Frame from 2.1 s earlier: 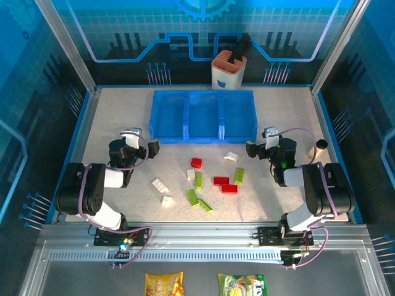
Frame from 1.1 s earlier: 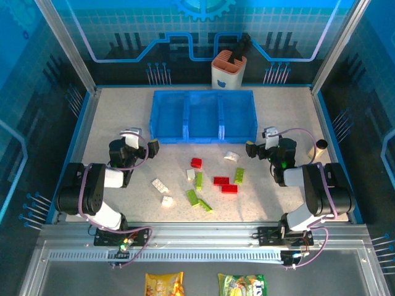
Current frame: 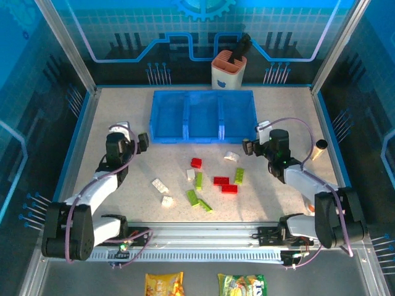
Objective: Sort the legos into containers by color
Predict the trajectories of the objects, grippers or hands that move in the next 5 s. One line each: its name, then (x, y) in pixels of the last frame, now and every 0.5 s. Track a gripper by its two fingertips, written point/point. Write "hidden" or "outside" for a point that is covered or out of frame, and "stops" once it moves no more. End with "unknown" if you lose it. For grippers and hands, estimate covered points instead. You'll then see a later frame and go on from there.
long red lego brick: (221, 181) (221, 181) (221, 181) (221, 181) (221, 181) (221, 181) (221, 181) (221, 181) hidden hidden (237, 128)
robot's left gripper: (120, 137)/(142, 134) (115, 145)/(137, 140) (120, 150)/(143, 148) stops
robot's right gripper: (247, 140)/(267, 133) (236, 150)/(255, 143) (225, 167)/(245, 162) (213, 173)/(233, 169) (214, 177)/(233, 176) (213, 180)/(231, 180) (213, 183)/(229, 183) (214, 183)/(228, 182) (211, 171)/(226, 170) (225, 141)/(239, 140) (230, 129)/(243, 128)

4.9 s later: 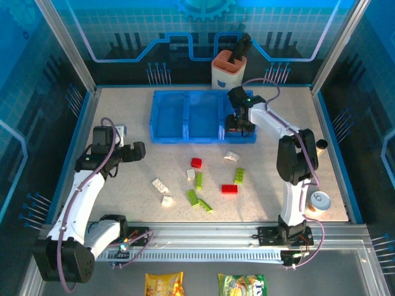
robot's left gripper: (118, 150)/(141, 148) (118, 150)/(140, 148) (118, 150)/(140, 148) (118, 150)/(140, 148) (122, 153)/(144, 150) (136, 150)/(157, 147) (154, 157)/(173, 156) (147, 182)/(164, 178) (156, 185)/(168, 181) (162, 187)/(172, 185) (162, 191)/(170, 190)
robot's right gripper: (231, 130)/(244, 130) (232, 133)/(245, 132) (231, 133)/(245, 133) (231, 126)/(247, 126) (237, 132)/(253, 131) (239, 150)/(255, 149) (242, 155)/(258, 154) stops

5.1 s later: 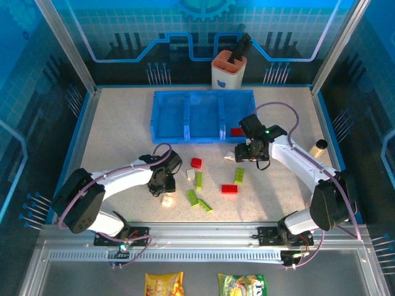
long white lego brick: (163, 187) (163, 186) hidden hidden (172, 122) (171, 127) stops
robot's left gripper: (161, 191)/(170, 190) (161, 190)/(168, 189) (163, 166)/(170, 166) (164, 133)/(171, 132) (169, 124)/(176, 124) (167, 130)/(174, 131) (167, 131)/(175, 131) (163, 122)/(173, 123) (152, 133)/(162, 133) (140, 155)/(150, 154) (140, 152)/(151, 150)
robot's right gripper: (240, 157)/(256, 156) (241, 157)/(257, 156) (243, 157)/(259, 156) (245, 157)/(261, 156) (248, 161)/(264, 159) (248, 161)/(264, 160) (248, 162)/(265, 160) (247, 162)/(264, 160) (241, 165)/(257, 163) (230, 172)/(246, 169) (221, 181)/(236, 177)

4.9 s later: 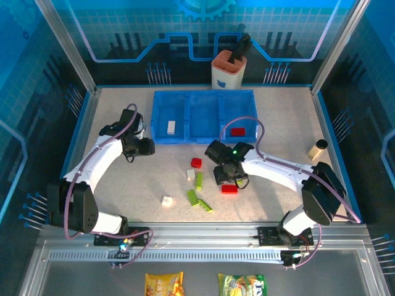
narrow green lego brick: (199, 181) (199, 181) (199, 181) (199, 181) hidden hidden hidden hidden (201, 123) (199, 126) (197, 129)
robot's right gripper: (222, 179)/(238, 175) (205, 183)/(220, 178) (194, 184)/(206, 181) (193, 186)/(203, 184) (195, 187)/(203, 185) (198, 185)/(205, 184) (201, 179)/(207, 178) (204, 156)/(210, 156) (201, 129)/(206, 128) (196, 129)/(200, 129) (194, 133)/(199, 133)

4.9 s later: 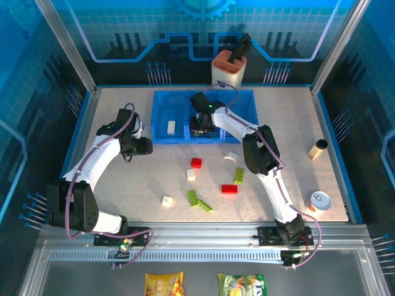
wide green lego brick: (239, 176) (239, 176) (239, 176) (239, 176) (239, 176) (239, 176) (239, 176) (238, 176) (237, 176) (227, 161) (217, 145)
robot's right gripper: (194, 132)/(199, 132) (194, 133)/(200, 133) (195, 127)/(202, 127) (206, 134)/(213, 134) (223, 149)/(231, 149) (235, 165)/(243, 165) (235, 172)/(244, 173) (233, 177)/(242, 177) (234, 177)/(241, 177) (222, 163)/(230, 163) (209, 145)/(216, 144)

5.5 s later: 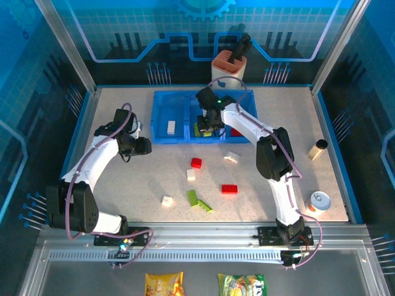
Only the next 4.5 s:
robot's right gripper: (202, 130)/(209, 129) (200, 128)/(206, 126) (200, 128)/(207, 126) (199, 128)/(207, 126) (200, 124)/(208, 122) (209, 131)/(217, 130) (223, 143)/(230, 140) (231, 156)/(239, 149) (231, 161)/(239, 154) (231, 161)/(237, 156)

